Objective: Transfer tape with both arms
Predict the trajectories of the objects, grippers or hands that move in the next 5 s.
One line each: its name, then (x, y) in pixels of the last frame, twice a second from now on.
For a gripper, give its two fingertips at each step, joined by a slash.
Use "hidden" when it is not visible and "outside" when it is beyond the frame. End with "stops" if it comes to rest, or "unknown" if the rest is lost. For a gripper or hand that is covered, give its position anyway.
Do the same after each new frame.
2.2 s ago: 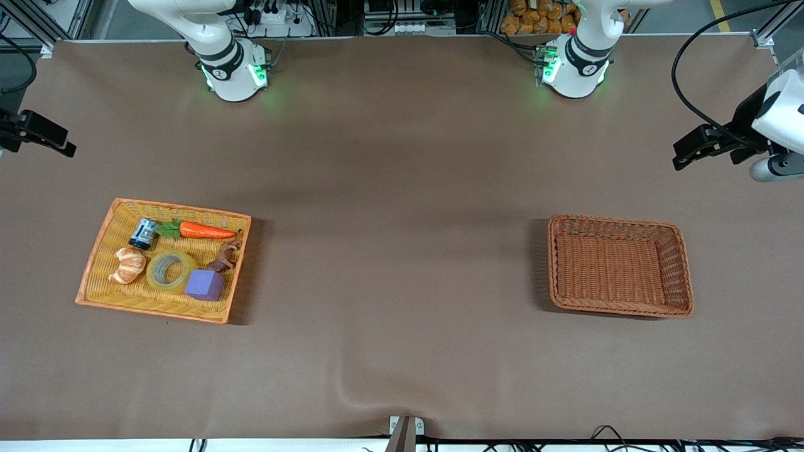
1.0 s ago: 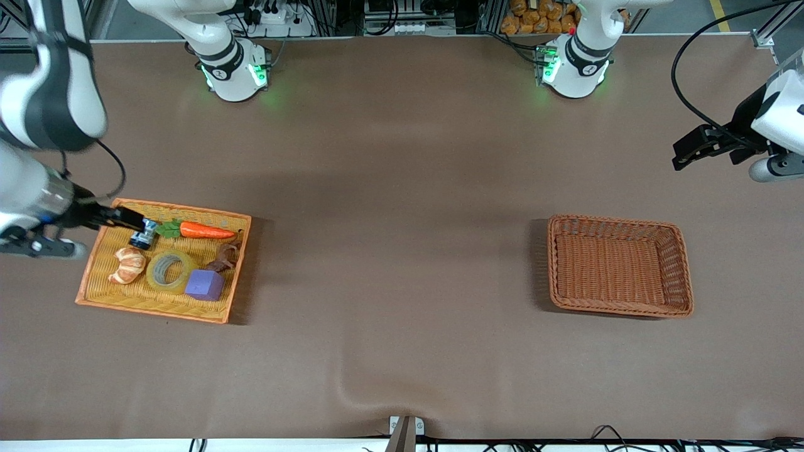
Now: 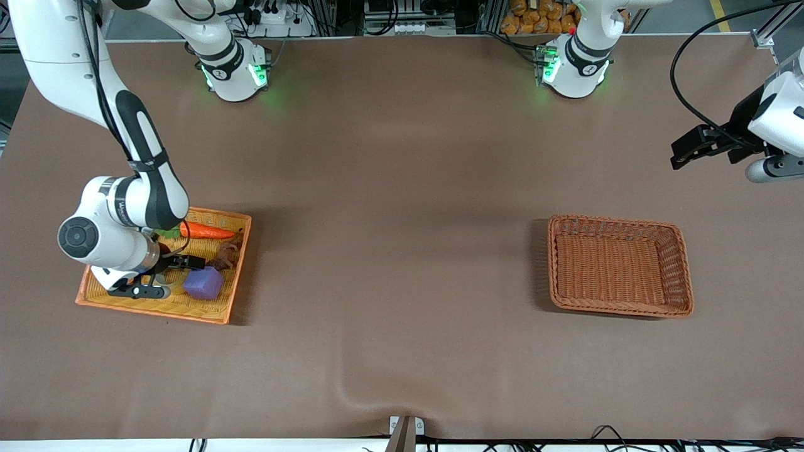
yellow tape roll: (171, 271) (171, 271) (169, 271) (168, 271) (168, 271) (201, 264) (241, 255) (384, 240) (422, 233) stops
robot's left gripper: (675, 165)/(727, 159) (675, 166)/(727, 159) (672, 175)/(723, 169) (674, 180)/(725, 173) (686, 180)/(737, 173) (680, 183)/(730, 176) (676, 201)/(725, 194) (679, 208)/(725, 199) (636, 235)/(677, 228) (576, 236)/(613, 227) (505, 239)/(538, 227)
robot's right gripper: (163, 264)/(196, 266) (171, 262)/(204, 262) (159, 261)/(191, 257) (175, 261)/(189, 258) (178, 261)/(185, 258) (163, 255)/(170, 252) (241, 240)/(250, 237) (404, 227)/(412, 226) (432, 224)/(442, 223) (377, 229)/(414, 227) (206, 238)/(249, 238)

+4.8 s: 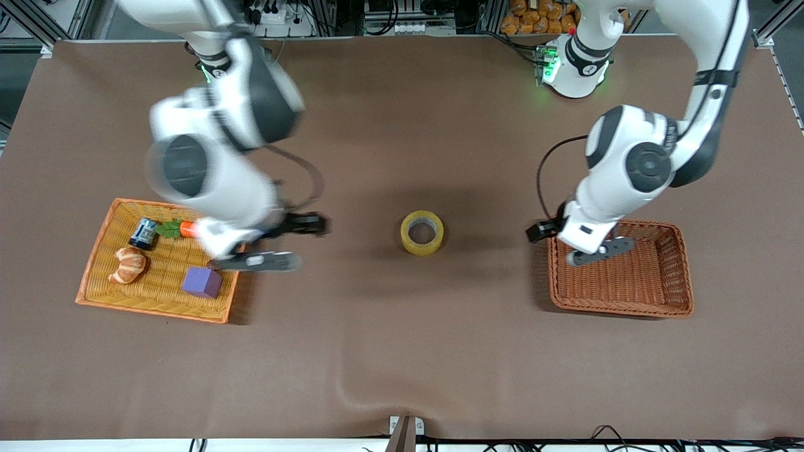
robot's left gripper: (533, 239)/(567, 229) (473, 239)/(505, 226) (450, 243)/(481, 228) (436, 243)/(466, 227) (429, 237)/(459, 222) (419, 228)/(447, 213) (423, 229)/(447, 217) (424, 229)/(444, 219) (427, 228)/(441, 220) stops
robot's right gripper: (274, 232)/(317, 232) (124, 230)/(170, 225) (73, 194)/(118, 190) (70, 171)/(113, 173) (34, 181)/(81, 178) (26, 182)/(70, 182) (17, 183)/(69, 185) (28, 187)/(78, 187) stops

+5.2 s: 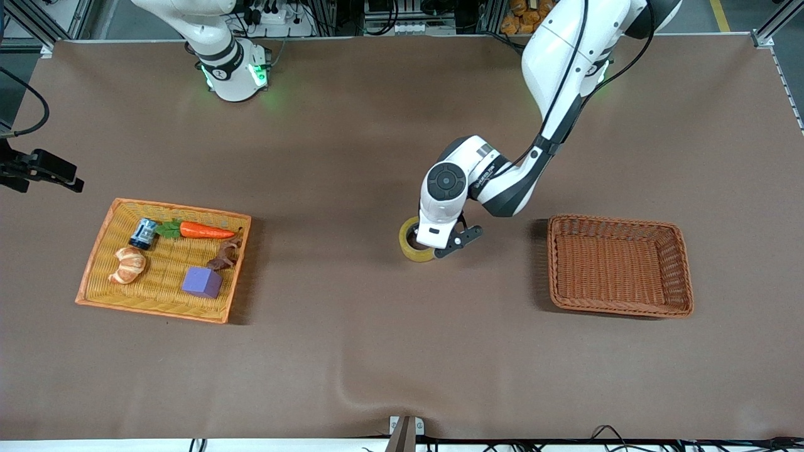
yellow tape roll: (421, 239) (431, 249) (442, 258) (459, 260) (510, 254) (583, 255) (613, 258) (611, 262) stops
robot's left gripper: (432, 231)/(438, 227) (435, 239)/(441, 234) (453, 249)/(459, 244) (472, 250)/(479, 244) (519, 242)/(525, 236) (603, 246)/(609, 240) (629, 250)/(635, 246) (623, 257)/(629, 254) (624, 257)/(631, 254) (619, 258)/(630, 253) (647, 256)/(683, 246)

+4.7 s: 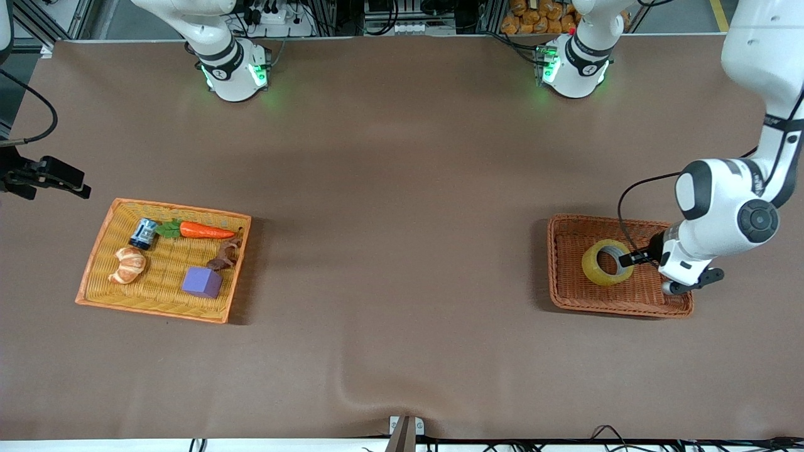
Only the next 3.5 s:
robot's left gripper: (623, 262)/(645, 255) (665, 244)/(710, 236) (706, 211)/(765, 200) (704, 202)/(761, 192) (702, 196)/(756, 186) (704, 183)/(759, 176) (703, 170)/(758, 163) (686, 170)/(742, 166)
robot's right gripper: (36, 195)/(86, 193) (36, 195)/(87, 193) (36, 195)/(87, 194) (38, 195)/(88, 193) (30, 194)/(81, 192) (18, 179)/(72, 177) (23, 169)/(76, 167) (20, 168)/(72, 166)

